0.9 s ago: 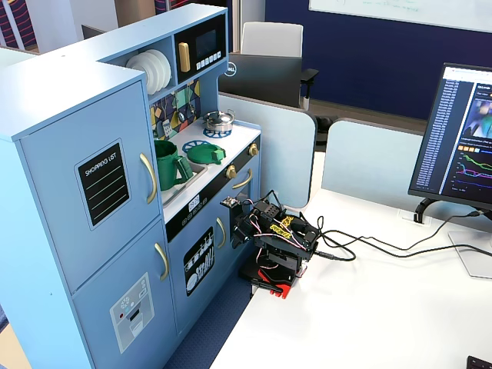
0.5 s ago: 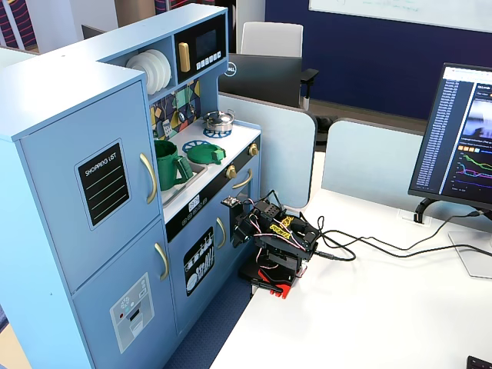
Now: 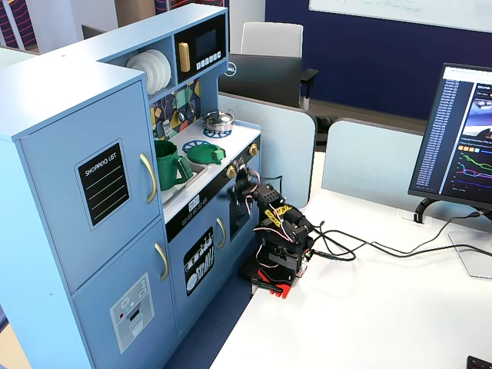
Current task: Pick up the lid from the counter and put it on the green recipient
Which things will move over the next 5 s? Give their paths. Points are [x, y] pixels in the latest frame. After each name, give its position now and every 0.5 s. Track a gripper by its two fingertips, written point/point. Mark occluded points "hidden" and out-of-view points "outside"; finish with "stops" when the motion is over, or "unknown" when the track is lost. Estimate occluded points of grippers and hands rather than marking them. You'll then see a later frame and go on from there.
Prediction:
green lid: [205, 154] [205, 154] [205, 154] [204, 154] [190, 144] [175, 135] [170, 136] [167, 140] [164, 144] stops
black robot gripper: [218, 197]/[220, 195] [213, 161]/[216, 159] [211, 158]/[216, 155] [209, 155]/[216, 151] [197, 145]/[203, 141] [184, 136]/[191, 132] [178, 137]/[186, 132] [174, 141]/[182, 135] [170, 145]/[179, 137] [181, 157]/[193, 146] [197, 174]/[210, 163]

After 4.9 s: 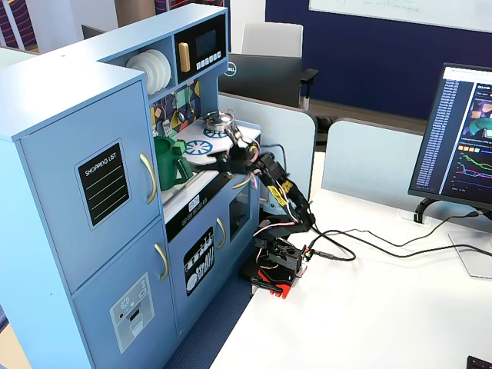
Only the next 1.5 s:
black robot gripper: [194, 168]/[208, 155] [208, 200]/[218, 192] [223, 231]/[227, 229] [231, 251]/[233, 251]

